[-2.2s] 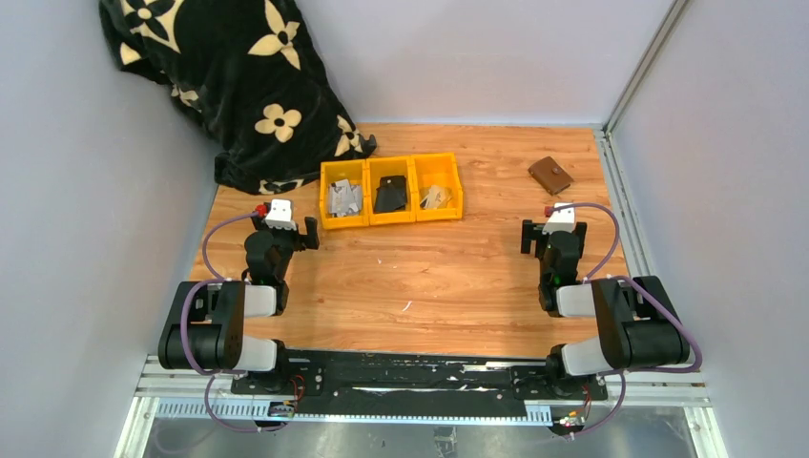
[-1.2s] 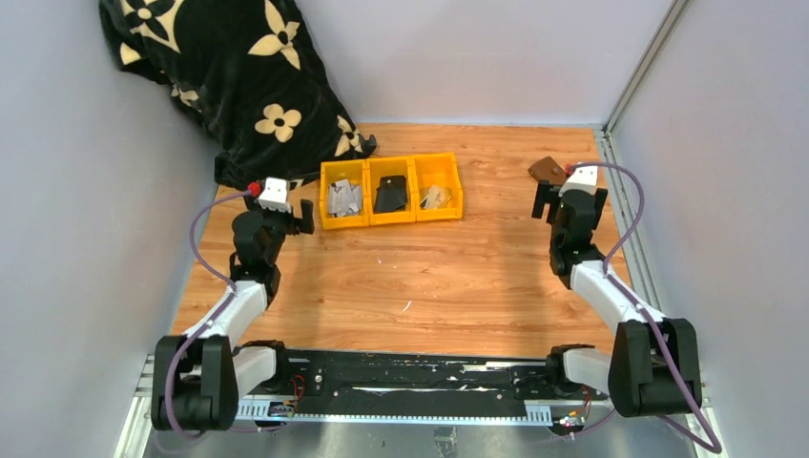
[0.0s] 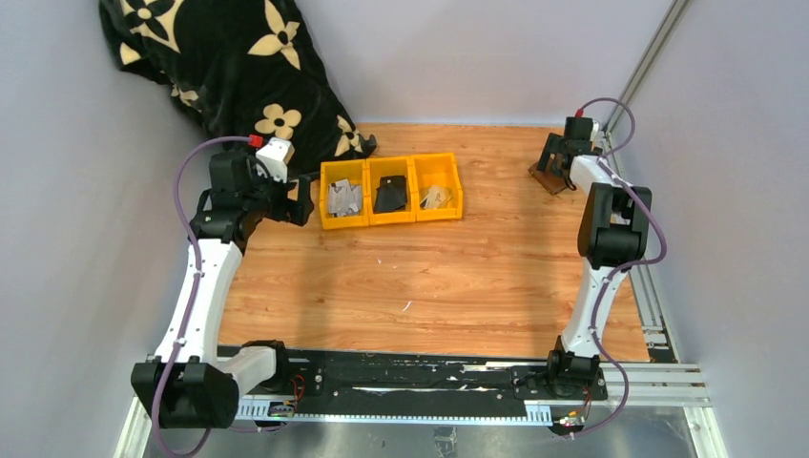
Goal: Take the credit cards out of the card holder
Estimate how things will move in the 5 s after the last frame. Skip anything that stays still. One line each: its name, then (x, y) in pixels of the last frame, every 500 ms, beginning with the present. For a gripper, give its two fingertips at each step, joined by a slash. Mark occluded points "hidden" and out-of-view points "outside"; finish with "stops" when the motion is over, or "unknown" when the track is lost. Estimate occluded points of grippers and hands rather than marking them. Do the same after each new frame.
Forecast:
brown leather card holder: (550, 176) (547, 168) (536, 179) (507, 215) (474, 261) (446, 283) (426, 297) (420, 300) (415, 303) (415, 305) hidden
yellow three-compartment bin: (391, 190) (391, 190) (391, 190) (391, 190) (391, 190) (391, 190) (396, 191) (412, 201) (420, 216) stops
robot's left gripper: (276, 193)/(312, 205) (281, 206)/(315, 220) (281, 208)/(314, 222) (274, 206)/(309, 220) (276, 198)/(311, 205) (297, 187)/(321, 188) (324, 194)/(334, 195) (345, 205)/(352, 207) (330, 203)/(362, 212) (299, 193)/(335, 201) (297, 216)/(331, 224)
robot's right gripper: (546, 168)/(576, 178) (540, 153)/(569, 163) (530, 162)/(551, 168) (494, 202)/(514, 206) (467, 248)/(488, 251) (425, 280)/(447, 281) (417, 283)/(440, 285) (405, 290)/(430, 290) (401, 304)/(430, 296) (400, 323)/(426, 304) (394, 305)/(416, 289)

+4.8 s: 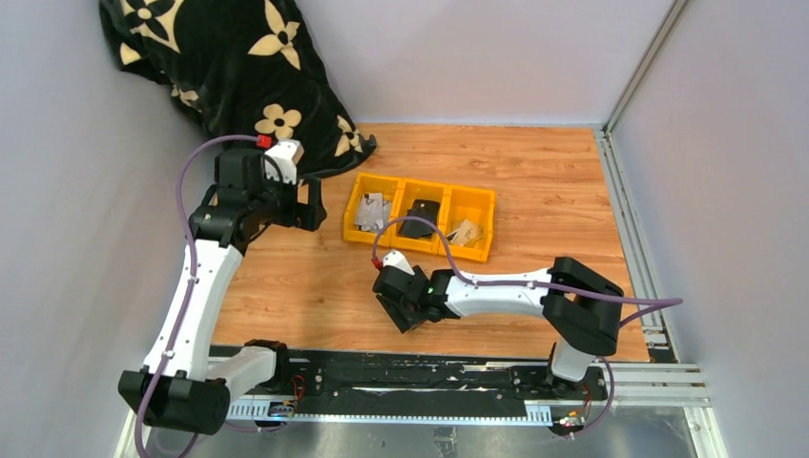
brown leather card holder: hidden (365, 257) (356, 261) (352, 254) (349, 248) (344, 250) (348, 249) (352, 247) (349, 246) stops
robot's left gripper: (288, 205)/(325, 213) (324, 236)/(351, 241) (340, 235)/(358, 242) (336, 223)/(352, 233) (331, 238)/(348, 257) (336, 241)/(344, 247) (341, 239)/(345, 240) (342, 239)/(345, 241) (338, 237)/(342, 238) stops
robot's right gripper: (401, 318)/(422, 302) (366, 275)/(388, 258) (347, 273)/(369, 253) (350, 265)/(373, 246) (338, 269)/(359, 248) (333, 273)/(353, 251) (345, 264)/(365, 244) (349, 263)/(369, 242) (364, 239)/(389, 215) (353, 242)/(372, 225) (352, 235)/(355, 232)

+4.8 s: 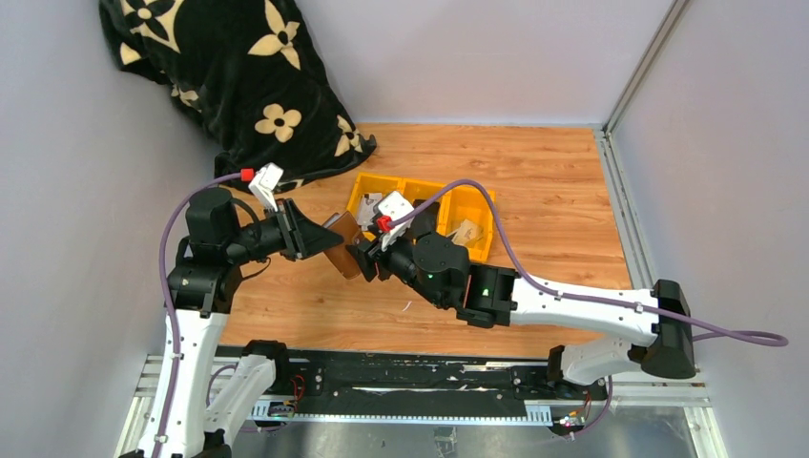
brown leather card holder: (345, 244) (345, 239) (347, 241) (349, 243) (350, 243) (350, 243) (358, 252) (363, 270) (358, 286) (346, 292) (341, 293)
robot's left gripper: (337, 236)/(341, 236) (334, 230)/(339, 231) (335, 231)/(339, 232) (337, 234)/(341, 235) (339, 234)/(341, 236) (338, 233)/(340, 236) (338, 241)/(341, 250) (333, 253)/(343, 273) (317, 249)/(337, 283) (329, 271)/(335, 288) (336, 287)/(337, 288)
robot's right gripper: (346, 244)/(366, 227) (355, 230)/(355, 230) (379, 218)/(379, 218) (389, 228)/(413, 209) (364, 264)/(372, 243) (366, 236)/(366, 226) (366, 220)/(366, 220) (368, 219)/(368, 219) (352, 239)/(352, 239) (328, 269)/(328, 269) (360, 301)/(356, 272)

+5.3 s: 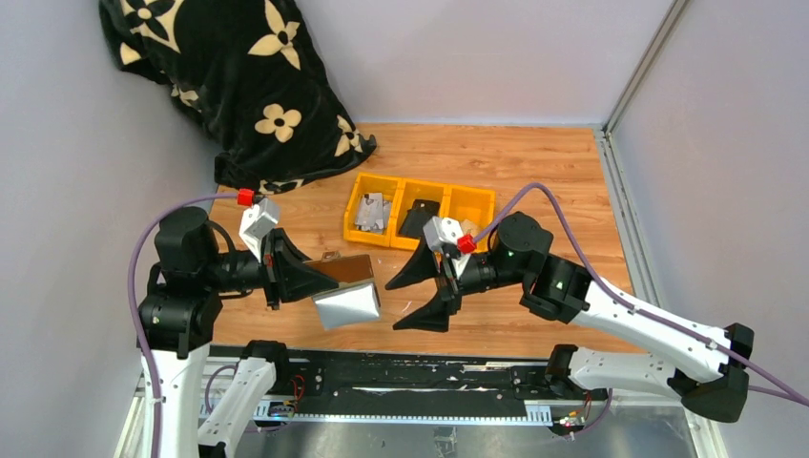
robot's left gripper: (338, 280)/(339, 280) (337, 280)/(337, 281) (336, 280)/(336, 280) (335, 278)/(335, 279) (334, 277)/(334, 278) (332, 277)/(332, 278) (332, 279)/(332, 279) (331, 277)/(331, 277) (331, 276)/(331, 277) (332, 280)/(332, 281) (329, 256)/(334, 288)
robot's right gripper: (392, 324)/(384, 288) (376, 317)/(372, 284) (369, 308)/(366, 275) (370, 312)/(367, 287) (369, 300)/(368, 291) (362, 286)/(362, 277) (362, 283)/(358, 264) (365, 302)/(359, 287) (352, 303)/(346, 284) (338, 280)/(338, 275) (345, 278)/(345, 278)

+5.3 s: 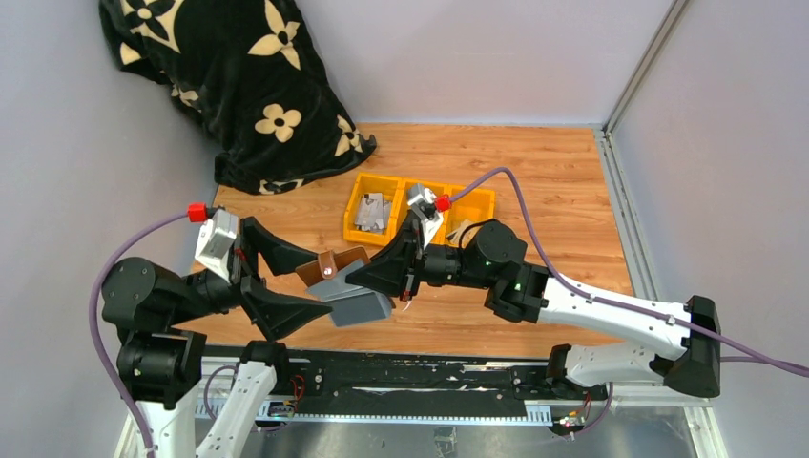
brown leather card holder: (344, 287) (346, 293) (343, 289) (350, 272) (350, 268) (349, 264) (349, 259) (347, 276) (350, 290) stops
robot's left gripper: (326, 258)/(332, 300) (328, 268)/(329, 273) (329, 267)/(329, 268) (327, 242)/(327, 243) (326, 239)/(326, 239) (326, 239)/(326, 240) (325, 238)/(326, 239) (328, 249)/(329, 250) (327, 245)/(329, 261) (331, 260)/(335, 299) (339, 288)/(339, 291)
robot's right gripper: (345, 275)/(345, 275) (340, 278)/(340, 278) (341, 298)/(340, 280) (376, 331)/(369, 309) (374, 306)/(372, 292) (372, 298)/(371, 287) (369, 287)/(370, 279) (357, 265)/(360, 243) (346, 273)/(346, 272) (347, 275)/(347, 275) (331, 280)/(331, 280)

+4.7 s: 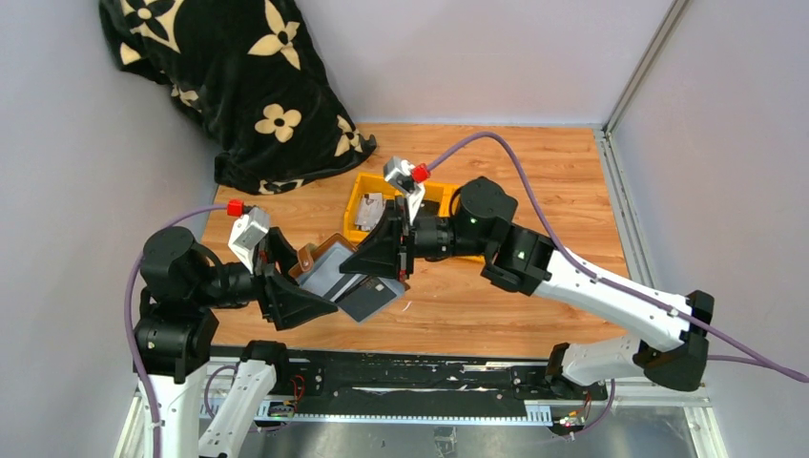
brown leather card holder: (350, 278) (350, 288) (349, 283) (351, 287) (348, 280) (344, 258) (346, 247) (345, 237) (341, 236) (341, 242) (344, 248)
robot's left gripper: (335, 275)/(338, 302) (341, 289)/(341, 291) (341, 280)/(341, 281) (341, 279)/(341, 287) (342, 279)/(342, 280) (338, 254)/(339, 254) (340, 244)/(341, 245) (344, 234)/(344, 234) (341, 236)/(342, 237) (341, 241)/(342, 241) (344, 248)/(345, 252)
robot's right gripper: (339, 266)/(339, 266) (334, 282)/(333, 277) (360, 294)/(360, 290) (364, 298)/(363, 293) (366, 296)/(364, 281) (386, 248)/(388, 231) (353, 263)/(355, 252) (344, 259)/(346, 251) (344, 257)/(341, 254) (343, 259)/(341, 257) (343, 265)/(343, 265)

